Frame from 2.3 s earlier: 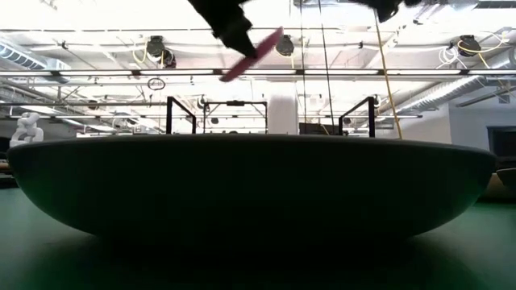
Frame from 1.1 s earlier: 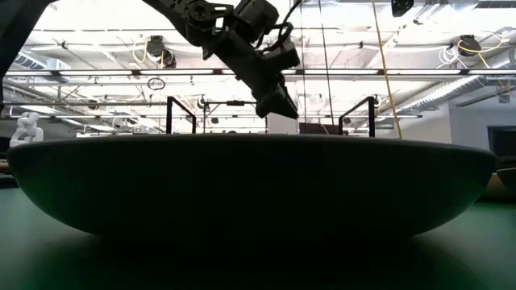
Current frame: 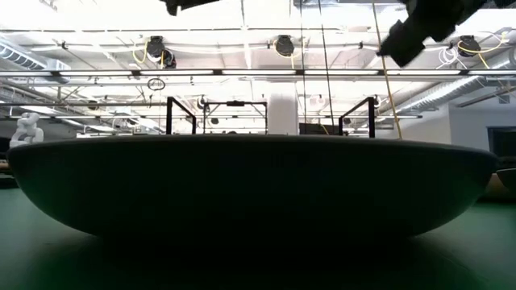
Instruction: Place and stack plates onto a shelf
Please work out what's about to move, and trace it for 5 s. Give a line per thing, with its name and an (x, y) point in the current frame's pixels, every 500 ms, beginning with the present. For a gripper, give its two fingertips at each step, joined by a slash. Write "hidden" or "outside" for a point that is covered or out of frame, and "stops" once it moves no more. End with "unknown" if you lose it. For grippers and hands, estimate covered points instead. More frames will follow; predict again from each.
grey plate: (512, 180) (512, 180) (512, 180) (512, 179) (512, 177) (415, 120) (294, 48) (241, 69) (227, 109) (228, 127) hidden
robot's left gripper: outside (199, 14)/(200, 4) (195, 27)/(195, 17) (195, 26)/(195, 16) (195, 27)/(195, 17) (195, 30)/(195, 19) (195, 19)/(195, 8) (180, 13)/(184, 6) (179, 22)/(183, 16) stops
robot's right gripper: (386, 46)/(381, 53) (425, 75)/(416, 84) (501, 123)/(482, 132) outside/(497, 177) (506, 175)/(504, 175) (456, 120)/(455, 120) (303, 41)/(303, 41) (267, 66)/(267, 66) (257, 113)/(257, 113) (259, 123)/(259, 123) (259, 125)/(259, 125)

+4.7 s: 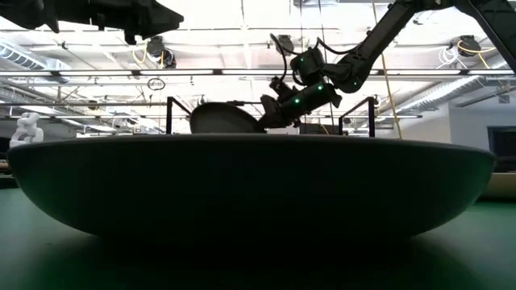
robot's left gripper: (180, 24)/(184, 18) (180, 25)/(184, 19) (180, 26)/(184, 20) (180, 27)/(184, 21) (180, 27)/(184, 21) (181, 28)/(184, 21) (181, 27)/(184, 21) (184, 36)/(186, 30) (227, 39)/(227, 36) (301, 74)/(301, 78) (195, 133)/(180, 121)
robot's right gripper: (259, 123)/(259, 123) (259, 126)/(260, 126) (257, 119)/(259, 119) (248, 110)/(250, 110) (243, 136)/(244, 135) (249, 151)/(249, 150) (251, 148)/(252, 147) (267, 72)/(268, 71) (332, 5)/(331, 7) outside outside/(357, 2)

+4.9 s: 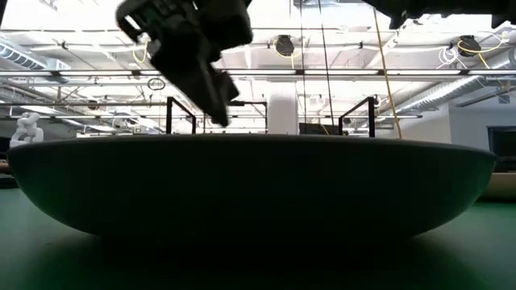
dark green plate: hidden hidden hidden hidden hidden hidden hidden hidden (217, 76) (218, 105) (219, 134)
robot's left gripper: (223, 122)/(210, 110) (106, 143)/(86, 128) (2, 153)/outside outside outside outside outside (131, 105)/(131, 104) (219, 77)/(219, 77) (219, 123)/(219, 123) (212, 130)/(213, 130)
robot's right gripper: outside (358, 1)/(357, 4) outside/(357, 2) outside/(357, 2) (357, 10)/(356, 12) stops

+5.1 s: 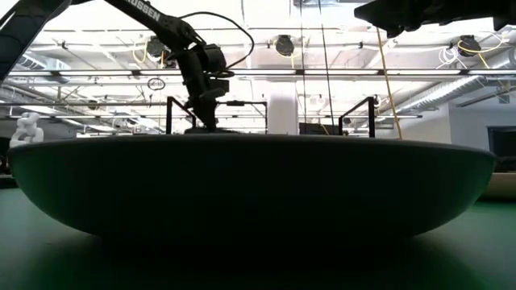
peach plate: (479, 185) (479, 185) (479, 185) (479, 185) (479, 185) (456, 175) (374, 149) (291, 123) (242, 108) hidden hidden
robot's left gripper: (213, 130)/(214, 130) (218, 109)/(221, 107) (215, 23)/(218, 18) (201, 17)/(201, 8) (201, 20)/(202, 11) (202, 16)/(202, 6) (202, 15)/(202, 5) (194, 6)/outside (191, 17)/(192, 10) stops
robot's right gripper: (357, 13)/(356, 14) (355, 24)/(355, 25) (356, 60)/(353, 62) (404, 120)/(395, 122) (441, 158)/(430, 160) (443, 180)/(440, 180) (390, 78)/(390, 78) (274, 59)/(274, 59) (240, 116)/(240, 116) (231, 129)/(232, 128) (233, 112)/(235, 109)

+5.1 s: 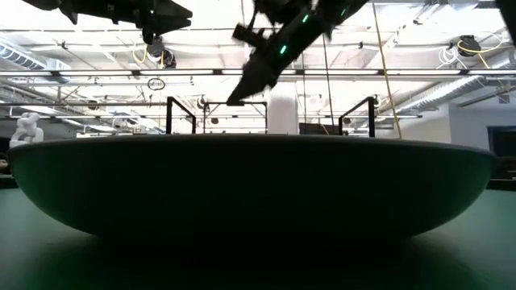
dark grey-green plate: (252, 189) (252, 189) (252, 189) (253, 189) (255, 190) (233, 87) (232, 105) (230, 124) (229, 134) (228, 137) (228, 141)
robot's left gripper: (191, 22)/(192, 14) (188, 74)/(185, 62) (203, 128)/(199, 113) (175, 169)/(169, 147) (180, 198)/(176, 185) (224, 82)/(223, 81) (218, 72)/(218, 72) (215, 113)/(216, 112) (208, 119)/(210, 117) (204, 115)/(210, 111) (196, 35)/(197, 31)
robot's right gripper: (238, 98)/(239, 96) (308, 11)/(307, 15) (341, 5)/(338, 10) (342, 5)/(338, 10) (342, 8)/(338, 14) (343, 6)/(339, 11) (345, 3)/(341, 8) (345, 4)/(341, 9) (345, 5)/(341, 10) (345, 5)/(341, 10) (350, 1)/(349, 5)

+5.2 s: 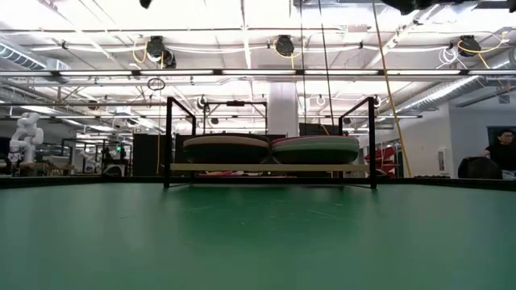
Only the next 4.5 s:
robot's left gripper: (186, 1)/(186, 1) outside (148, 28)/(148, 28) (144, 62)/(144, 62) stops
robot's right gripper: outside outside (393, 39)/(393, 39) (390, 66)/(390, 66) (393, 96)/(393, 96) stops

